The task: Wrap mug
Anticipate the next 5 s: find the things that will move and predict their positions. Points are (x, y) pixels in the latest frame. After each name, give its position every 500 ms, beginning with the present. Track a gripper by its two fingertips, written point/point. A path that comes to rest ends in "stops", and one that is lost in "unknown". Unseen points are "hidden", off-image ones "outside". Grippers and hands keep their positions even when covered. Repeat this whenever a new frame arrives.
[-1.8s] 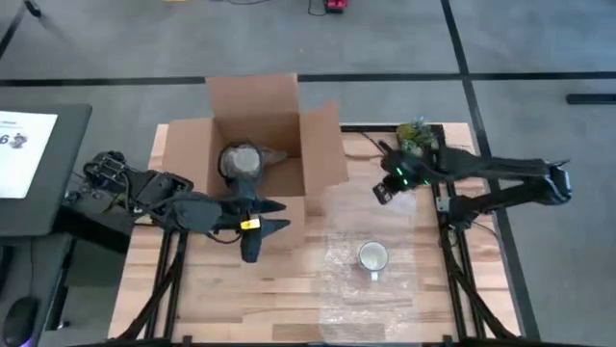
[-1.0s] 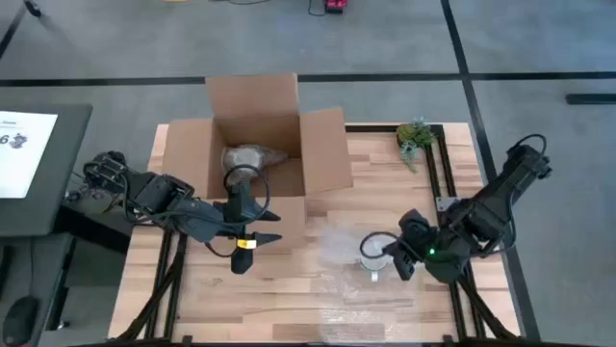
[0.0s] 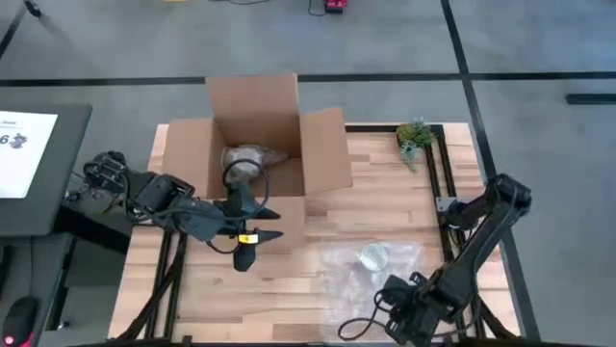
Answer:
right gripper: (379, 293)/(383, 300) (364, 275)/(370, 284) (348, 256)/(356, 268) (348, 256)/(356, 268) (350, 256)/(359, 269) (345, 253)/(351, 262) (350, 253)/(358, 266) (351, 250)/(359, 263) (349, 247)/(356, 258) (351, 252)/(357, 261) (352, 254)/(358, 261)

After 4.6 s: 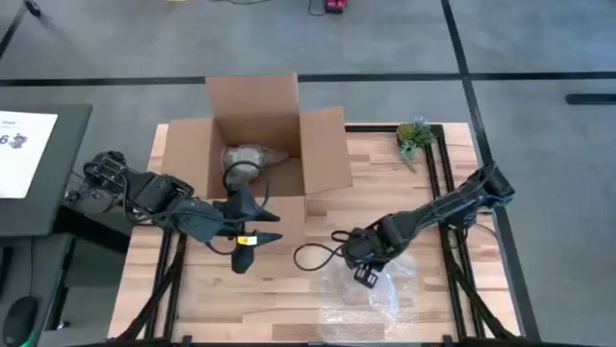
bubble wrap sheet: (370, 291) (370, 289) (370, 288) (371, 286) (378, 279) stops
right gripper: (351, 253)/(357, 261) (353, 254)/(358, 262) (354, 256)/(358, 262) (355, 257)/(359, 262) (359, 249)/(363, 255) (359, 242)/(364, 250) (358, 238)/(365, 248) (359, 235)/(367, 247) (361, 233)/(369, 246) (360, 232)/(368, 246) (354, 235)/(362, 248)

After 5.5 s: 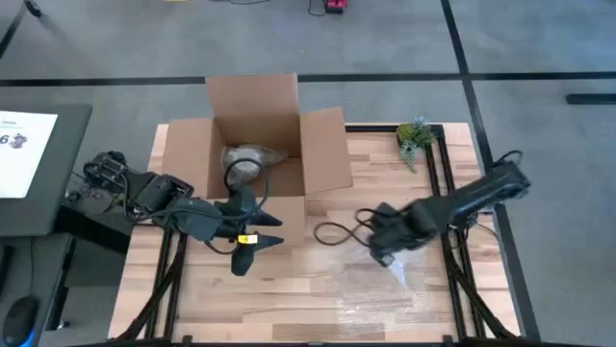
white mug: (379, 250) (379, 247) (378, 243) (377, 241) (377, 241) (377, 240) (376, 239) (375, 239) stops
right gripper: (371, 233)/(378, 247) (384, 246)/(392, 258) (385, 244)/(392, 255) (376, 234)/(382, 244) (369, 229)/(375, 238) (364, 227)/(369, 235) (358, 225)/(363, 232) (352, 226)/(357, 233) (346, 228)/(351, 235) (350, 223)/(356, 232) (353, 222)/(359, 233)

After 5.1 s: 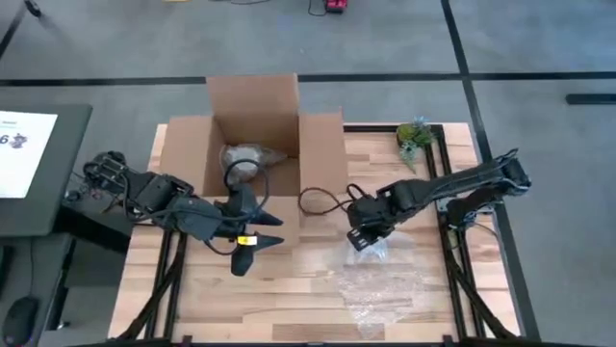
white mug: (371, 238) (366, 237) (362, 238) (359, 238) stops
open cardboard box: (255, 161) (247, 159) (244, 158) stops
right gripper: (353, 222)/(360, 233) (339, 226)/(346, 238) (358, 230)/(365, 243) (354, 233)/(361, 245) (339, 232)/(346, 243) (339, 230)/(346, 242) (341, 228)/(347, 241) (338, 224)/(345, 236) (340, 226)/(347, 238) (337, 230)/(344, 241) (361, 248)/(368, 261)

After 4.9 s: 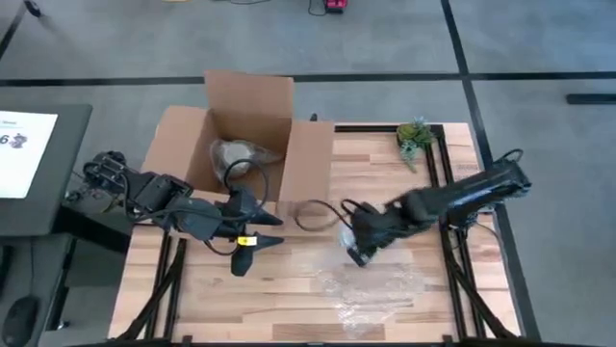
bubble wrap sheet: (367, 275) (367, 275) (366, 274) (364, 270) (363, 267) (360, 261) (359, 254) (358, 250) stops
left gripper: (283, 224)/(285, 240) (284, 225)/(285, 241) (286, 232)/(285, 249) (288, 242)/(284, 260) (291, 242)/(290, 260) (304, 257)/(305, 274) (302, 274)/(301, 291) (301, 282)/(298, 299) (301, 289)/(296, 306) (294, 299)/(289, 317) (293, 305)/(288, 323)
right gripper: (352, 230)/(360, 243) (373, 286)/(381, 298) (371, 315)/(381, 325) (364, 317)/(372, 324) (361, 312)/(365, 315) (353, 294)/(357, 296) (343, 271)/(346, 274) (336, 257)/(340, 260) (329, 242)/(333, 246) (325, 237)/(329, 241) (325, 235)/(329, 240)

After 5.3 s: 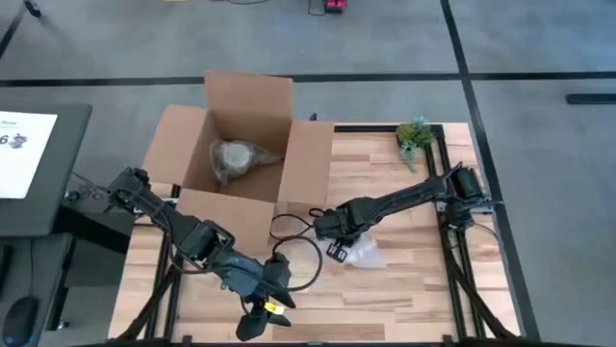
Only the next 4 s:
bubble wrap sheet: (353, 247) (359, 262) (364, 278) (361, 278) (362, 286) (350, 287) stops
white mug: (350, 239) (356, 252) (361, 265) stops
left gripper: (295, 307)/(292, 325) (295, 310)/(291, 328) (295, 312)/(290, 331) (297, 315)/(292, 333) (298, 316)/(291, 334) (269, 309)/(262, 329) (269, 306)/(262, 324) (269, 306)/(263, 321) (269, 310)/(266, 318)
right gripper: (326, 234)/(330, 239) (334, 248)/(338, 253) (341, 261)/(346, 267) (334, 264)/(340, 272) (338, 259)/(346, 271) (366, 333)/(379, 340) (365, 335)/(379, 341) (362, 332)/(378, 337) (358, 320)/(373, 326)

